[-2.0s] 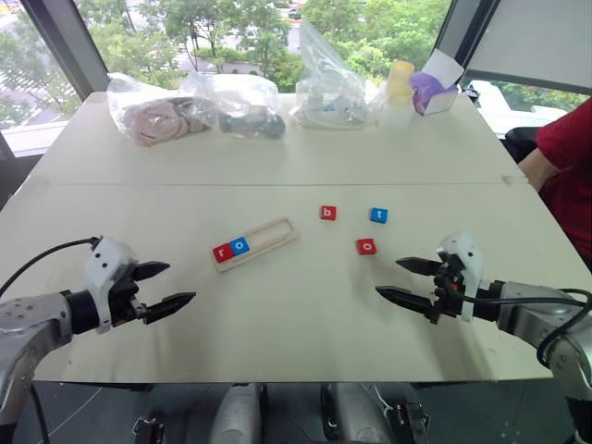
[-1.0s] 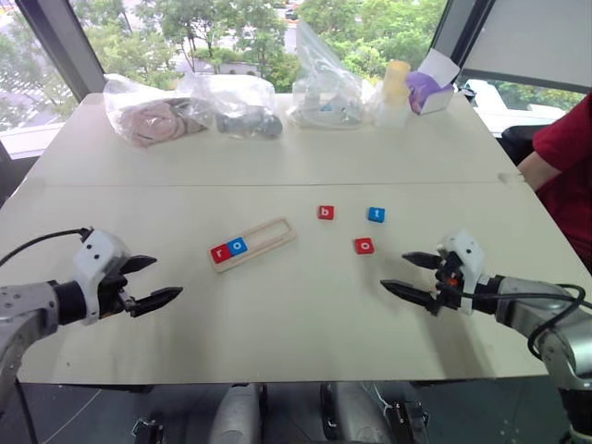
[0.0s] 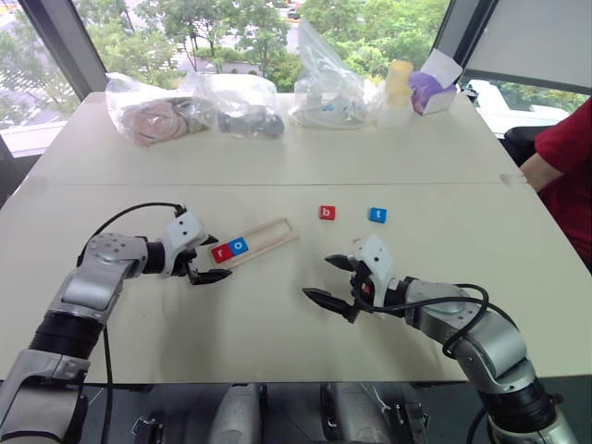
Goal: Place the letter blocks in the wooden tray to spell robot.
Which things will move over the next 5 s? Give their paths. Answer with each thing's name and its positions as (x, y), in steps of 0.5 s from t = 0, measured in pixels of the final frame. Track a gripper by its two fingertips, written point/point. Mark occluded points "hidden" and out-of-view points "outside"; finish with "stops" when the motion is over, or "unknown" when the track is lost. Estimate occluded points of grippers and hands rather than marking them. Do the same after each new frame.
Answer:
wooden tray: (253, 245) (259, 245) (278, 271) (282, 271) (279, 272) stops
red letter r block: (221, 253) (228, 254) (246, 267) (249, 268) (246, 269) stops
blue letter o block: (238, 246) (245, 247) (265, 267) (268, 268) (265, 268) stops
red letter b block: (327, 213) (327, 213) (327, 213) (326, 213) (325, 212) (332, 208) (338, 203) (376, 224) (389, 259) stops
left gripper: (219, 241)/(232, 272) (226, 244)/(238, 272) (249, 254)/(247, 289) (248, 247)/(246, 284) (219, 222)/(227, 258) (229, 215)/(244, 251) (239, 208)/(261, 243) (267, 217)/(287, 254) (281, 223)/(299, 260) (263, 238)/(271, 281) (261, 242)/(267, 286)
right gripper: (324, 259)/(302, 290) (336, 248)/(313, 277) (372, 239)/(343, 260) (364, 236)/(336, 255) (327, 197)/(305, 214) (331, 196)/(317, 213) (336, 195)/(329, 212) (372, 215)/(361, 229) (388, 249)/(370, 258) (401, 227)/(377, 254) (394, 245)/(383, 278)

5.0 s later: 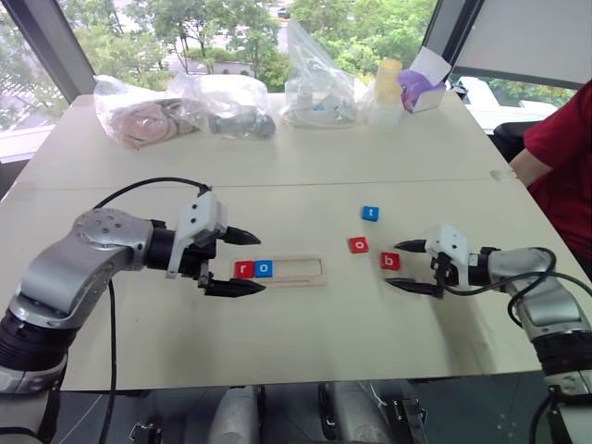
red letter b block: (389, 261) (386, 258) (309, 251) (288, 262) (287, 265) stops
red letter o block: (357, 245) (357, 245) hidden hidden hidden hidden (362, 245) (362, 245) (366, 246) (383, 250) (400, 263)
left gripper: (261, 242)/(266, 287) (249, 242)/(256, 285) (212, 244)/(222, 285) (208, 248)/(220, 289) (211, 247)/(223, 288) (213, 245)/(226, 286) (230, 238)/(242, 278) (266, 225)/(277, 268) (290, 220)/(303, 260) (294, 226)/(306, 266) (289, 234)/(297, 277)
right gripper: (393, 246)/(384, 279) (384, 248)/(379, 269) (305, 242)/(302, 262) (283, 251)/(281, 271) (282, 253)/(279, 278) (281, 253)/(277, 288) (305, 249)/(295, 279) (357, 230)/(333, 242) (364, 239)/(350, 250) (379, 243)/(372, 258) (402, 248)/(392, 270)

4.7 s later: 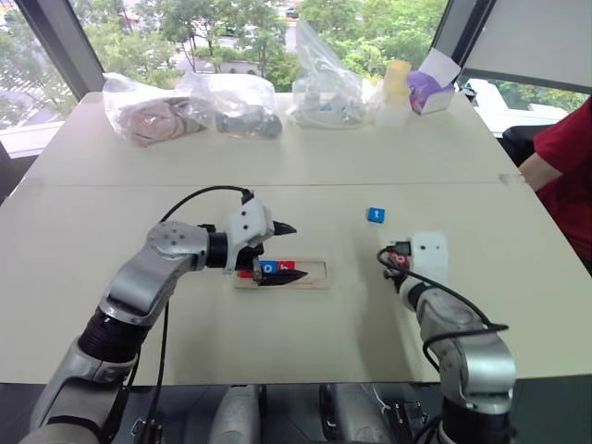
red letter o block: (398, 259) (401, 265) (403, 270) (401, 270) (364, 263) (309, 260) (306, 268) stops
left gripper: (297, 231)/(308, 273) (285, 235)/(292, 280) (274, 240)/(276, 287) (265, 242)/(272, 287) (242, 242)/(250, 284) (224, 248)/(233, 290) (226, 249)/(236, 290) (228, 247)/(238, 288) (246, 231)/(258, 272) (278, 206)/(294, 245) (291, 205)/(307, 243)
right gripper: (393, 252)/(385, 268) (407, 246)/(395, 271) (421, 241)/(405, 274) (404, 255)/(397, 285) (363, 253)/(358, 273) (307, 248)/(303, 269) (302, 256)/(299, 279) (303, 249)/(298, 280) (335, 224)/(324, 253) (376, 204)/(360, 216) (368, 210)/(356, 219)

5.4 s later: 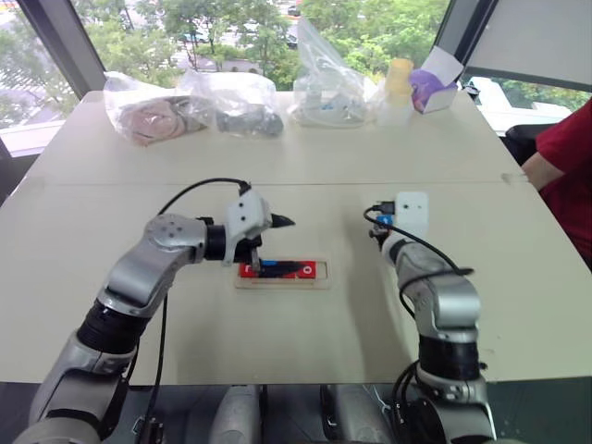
blue letter t block: (384, 222) (391, 246) (391, 262) (392, 262) (382, 262) (340, 256) (329, 263) (321, 266) (314, 270) stops
left gripper: (295, 223)/(304, 266) (291, 235)/(296, 277) (278, 234)/(280, 277) (263, 239)/(268, 283) (250, 240)/(258, 283) (238, 241)/(246, 283) (243, 244)/(252, 285) (244, 242)/(255, 283) stops
right gripper: (381, 216)/(372, 231) (398, 223)/(382, 245) (409, 216)/(385, 245) (394, 240)/(389, 269) (380, 252)/(378, 272) (342, 246)/(339, 267) (330, 252)/(327, 273) (323, 256)/(319, 277) (315, 260)/(311, 280) stops

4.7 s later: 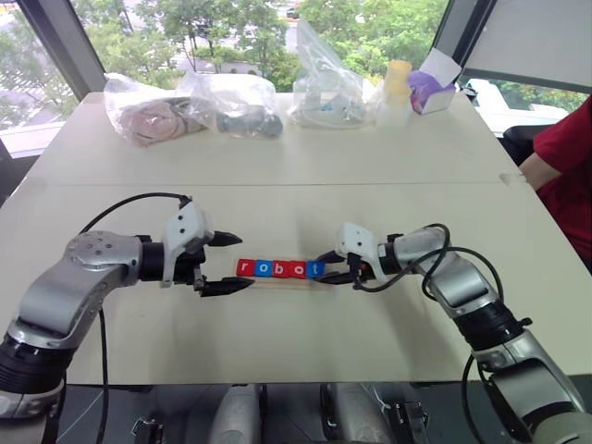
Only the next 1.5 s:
right gripper: (316, 259)/(313, 279) (320, 260)/(316, 280) (319, 260)/(314, 281) (327, 241)/(320, 279)

